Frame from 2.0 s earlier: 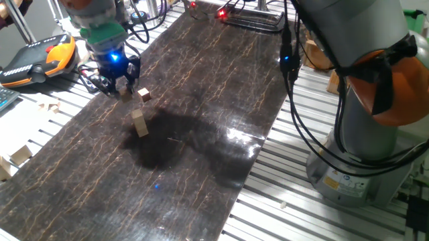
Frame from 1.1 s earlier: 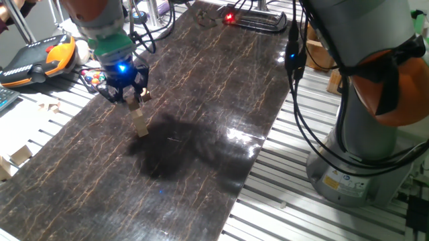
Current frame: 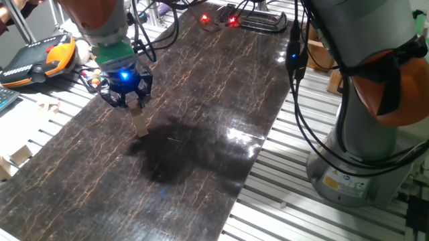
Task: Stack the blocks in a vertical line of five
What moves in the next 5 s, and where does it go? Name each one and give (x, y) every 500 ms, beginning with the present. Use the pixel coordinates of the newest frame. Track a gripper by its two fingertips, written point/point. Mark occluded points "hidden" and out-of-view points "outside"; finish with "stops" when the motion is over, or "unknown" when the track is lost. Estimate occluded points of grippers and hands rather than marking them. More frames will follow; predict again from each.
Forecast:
gripper: (130, 109)/(140, 105) (130, 110)/(140, 106) (130, 110)/(140, 106) (130, 110)/(140, 106) (130, 110)/(140, 106) (129, 110)/(141, 106) (127, 110)/(143, 105) (125, 103)/(142, 98) (125, 95)/(140, 89) (131, 97)/(145, 90) (135, 97)/(149, 90)

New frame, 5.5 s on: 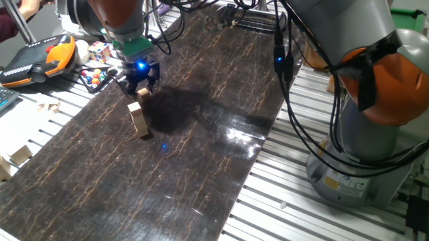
brown wooden cube: (144, 95) (144, 95) (144, 95) (144, 95) (144, 95) (145, 95) (142, 90) (136, 85) (129, 82) stops
gripper: (136, 98)/(150, 91) (136, 98)/(150, 91) (138, 96)/(152, 89) (137, 97)/(150, 90) (138, 97)/(150, 91) (140, 97)/(148, 93) (137, 93)/(145, 89) (130, 86)/(138, 83) (122, 82)/(131, 78) (122, 87)/(131, 82) (123, 87)/(132, 82)

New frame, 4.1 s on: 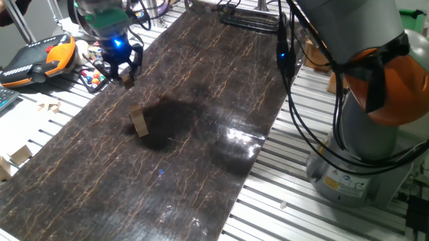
brown wooden cube: (127, 81) (127, 82) (127, 83) (127, 84) (129, 89) (131, 93) (132, 97) (133, 100) stops
gripper: (123, 83)/(132, 79) (122, 86)/(131, 82) (123, 87)/(132, 82) (122, 86)/(132, 82) (124, 91)/(134, 87) (127, 95)/(137, 91) (127, 99)/(137, 95) (127, 101)/(137, 97) stops

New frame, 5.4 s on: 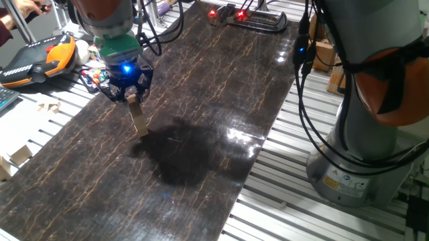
gripper: (128, 104)/(138, 100) (128, 104)/(138, 100) (128, 104)/(138, 100) (128, 104)/(139, 100) (126, 104)/(140, 99) (123, 101)/(142, 96) (128, 90)/(140, 86) (139, 77)/(139, 77) (146, 77)/(146, 77) (149, 73)/(149, 73) (149, 72)/(149, 72)

